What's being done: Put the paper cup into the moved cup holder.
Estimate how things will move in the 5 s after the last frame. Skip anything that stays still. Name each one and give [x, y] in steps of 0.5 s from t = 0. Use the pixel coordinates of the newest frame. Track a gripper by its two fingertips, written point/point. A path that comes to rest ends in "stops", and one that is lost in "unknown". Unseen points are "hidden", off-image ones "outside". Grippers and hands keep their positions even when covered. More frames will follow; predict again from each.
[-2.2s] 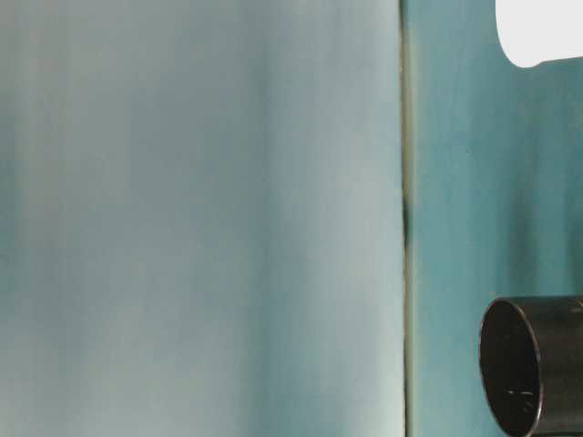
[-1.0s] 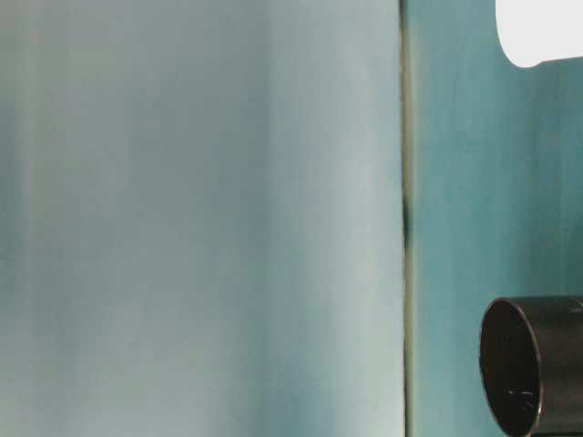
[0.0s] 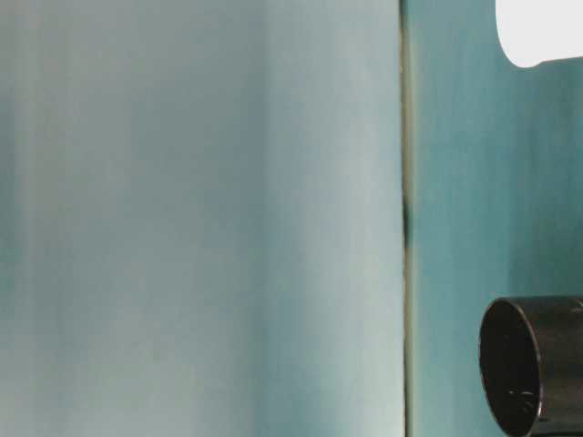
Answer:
black cup holder with handle: [539, 366] [539, 366] [539, 366] [538, 367] [533, 325] [515, 231] [500, 187] [522, 161] [530, 171] [537, 191] [537, 191]
left gripper: outside outside outside outside outside [514, 315]/[500, 312] [488, 266]/[476, 264] [514, 238]/[501, 237] [556, 249]/[536, 247] [581, 260]/[545, 260] [579, 294]/[535, 287]

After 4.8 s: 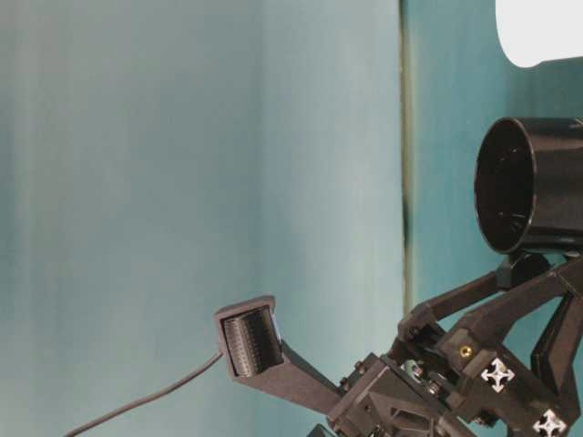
white paper cup: [542, 20] [542, 20] [542, 20] [480, 46] [417, 72] [354, 98] [394, 173] [463, 189] [476, 185] [487, 184] [492, 184]
left gripper: [581, 260]/[543, 259] [575, 346]/[523, 331] [555, 434]/[519, 413] stops
right gripper: outside outside outside outside outside [314, 78]/[312, 73] [369, 154]/[367, 148] [441, 171]/[437, 166] [456, 170]/[451, 162] [463, 182]/[452, 160] [444, 172]/[430, 143]

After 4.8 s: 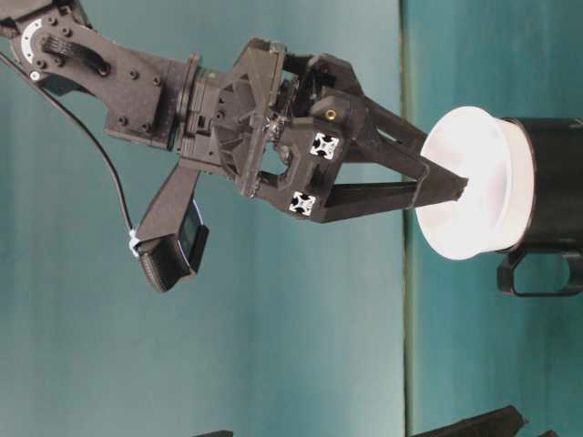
left gripper: [555, 434]/[519, 413] [548, 433]/[513, 412] [523, 435]/[491, 421] [510, 435]/[479, 422] [497, 435]/[467, 423] [496, 435]/[466, 423] stops
right gripper: [466, 188]/[453, 159] [410, 147]/[395, 118] [333, 60]/[322, 42] outside outside outside outside outside outside outside outside

